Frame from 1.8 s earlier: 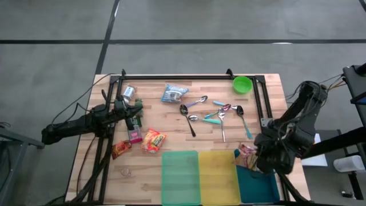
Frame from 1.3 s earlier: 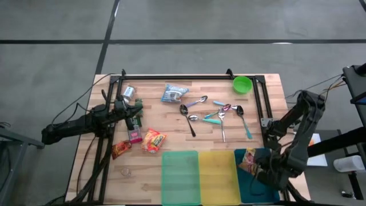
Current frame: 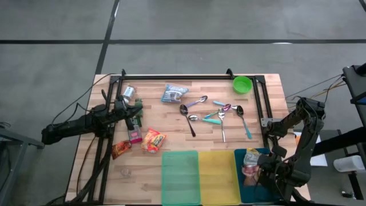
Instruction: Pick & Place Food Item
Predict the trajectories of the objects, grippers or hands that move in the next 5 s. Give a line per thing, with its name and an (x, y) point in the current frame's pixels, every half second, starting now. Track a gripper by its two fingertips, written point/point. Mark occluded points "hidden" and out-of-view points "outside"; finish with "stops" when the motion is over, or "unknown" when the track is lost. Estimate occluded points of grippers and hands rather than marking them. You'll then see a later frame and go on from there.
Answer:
robot's right gripper: (262, 167)/(265, 160) (259, 161)/(263, 153) (243, 147)/(247, 140) (223, 137)/(226, 129) (207, 129)/(207, 121) (195, 128)/(195, 120) (184, 132)/(182, 125) (169, 135)/(167, 128) (166, 138)/(164, 131) stops

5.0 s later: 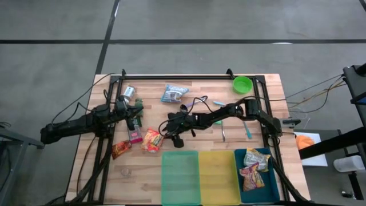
orange ramen packet: (153, 141) (153, 141) (153, 141) (153, 141) (154, 140) (164, 138) (186, 134) (199, 134) (210, 133) stops
robot's right gripper: (163, 138)/(162, 131) (164, 139)/(162, 132) (164, 139)/(162, 133) (163, 136)/(163, 136) (165, 136)/(165, 136) (174, 135)/(174, 135) (198, 133)/(198, 133) (217, 134)/(217, 134) (220, 134)/(220, 134) stops

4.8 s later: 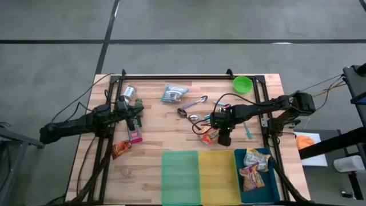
orange ramen packet: (210, 134) (210, 134) (210, 134) (210, 134) (210, 134) (209, 132) (210, 129) (210, 125) (214, 129) (226, 144) (237, 160)
robot's right gripper: (220, 136)/(221, 133) (220, 138)/(220, 131) (219, 140)/(218, 130) (219, 141)/(219, 132) (218, 139)/(218, 131) (218, 136)/(217, 133) (217, 135)/(217, 134) (217, 132)/(217, 131) (219, 131)/(219, 130) (229, 142)/(228, 142) (246, 165)/(246, 165)

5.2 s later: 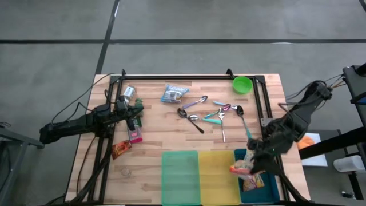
orange ramen packet: (243, 169) (253, 192) (255, 194) (254, 194) (252, 193) (253, 193) (254, 194) stops
robot's right gripper: (253, 176)/(253, 176) (262, 199)/(262, 198) (265, 201)/(266, 200) (264, 200)/(264, 200) (263, 198)/(264, 197) (266, 201)/(268, 197) (268, 184)/(271, 179) (258, 162)/(260, 158) (242, 136)/(244, 130) (221, 125)/(224, 119) (205, 117)/(206, 111)

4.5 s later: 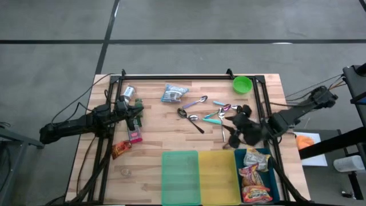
robot's right gripper: (221, 125)/(224, 119) (205, 117)/(206, 111) (190, 106)/(192, 101) (185, 101)/(185, 95) (186, 98)/(186, 93) (177, 103)/(180, 99) (176, 109)/(180, 105) (177, 110)/(181, 106) (174, 110)/(178, 106) (173, 111)/(179, 103) (173, 107)/(181, 100)

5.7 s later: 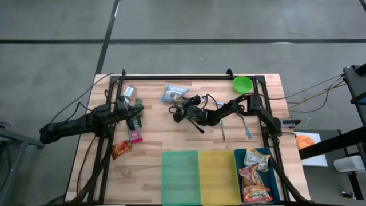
light blue snack bag: (174, 94) (174, 94) (174, 94) (174, 94) (174, 94) (175, 95) (177, 98) (188, 102) (200, 106) (208, 111) (218, 116)
robot's right gripper: (174, 104)/(182, 97) (173, 102)/(181, 96) (173, 101)/(181, 95) (174, 100)/(179, 96) (177, 98)/(178, 98) (177, 99)/(177, 99) (179, 101)/(180, 100) (193, 104)/(194, 104) (207, 109)/(207, 109) (213, 110)/(213, 110) (222, 114)/(222, 114)

